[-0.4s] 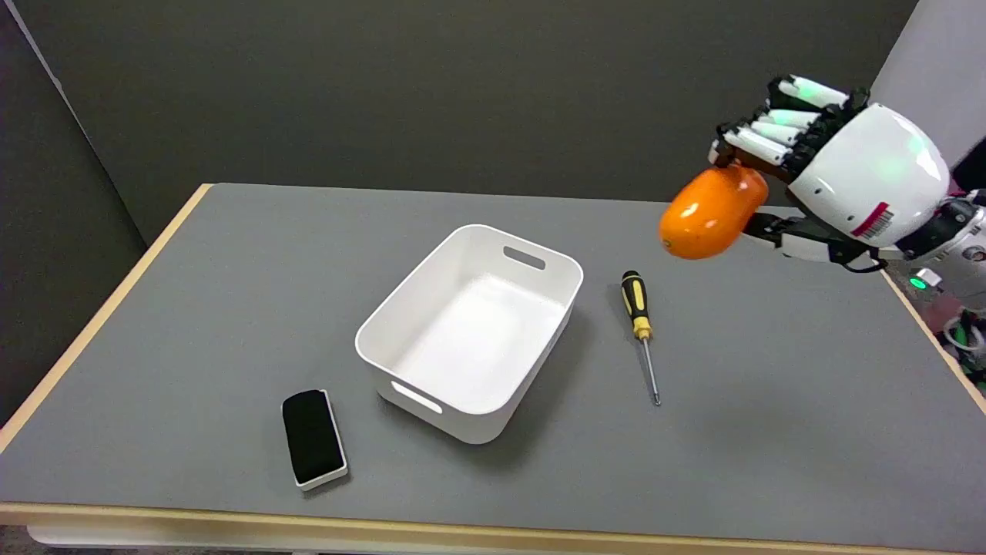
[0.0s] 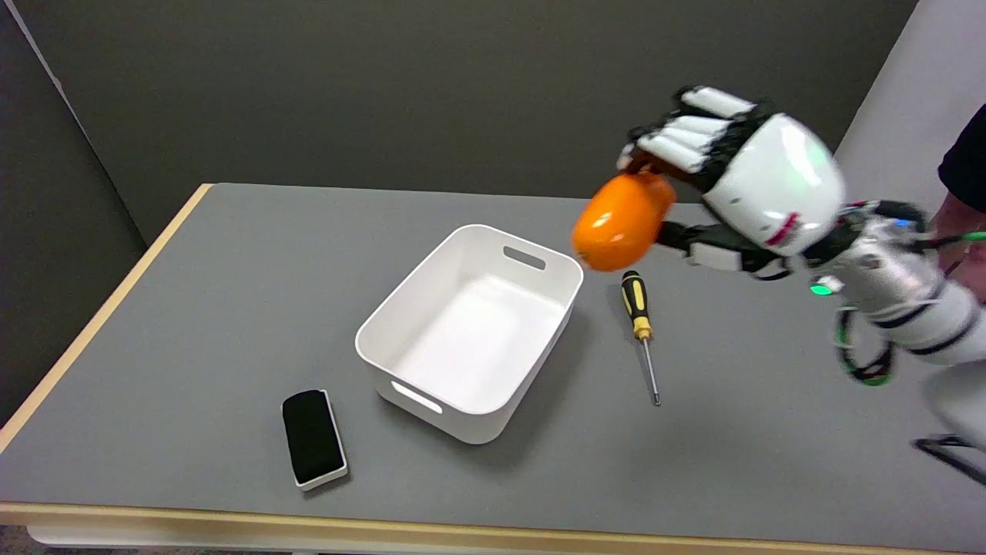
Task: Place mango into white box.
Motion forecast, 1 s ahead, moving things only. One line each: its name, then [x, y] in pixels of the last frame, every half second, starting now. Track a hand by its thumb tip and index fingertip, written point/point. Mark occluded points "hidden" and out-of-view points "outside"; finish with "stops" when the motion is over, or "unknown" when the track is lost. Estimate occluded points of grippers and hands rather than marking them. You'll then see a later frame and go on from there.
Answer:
orange mango: [624, 220] [501, 257] [454, 271]
white five-fingered robot hand: [649, 230]/[632, 174] [524, 267]/[505, 216] [478, 282]/[458, 234]

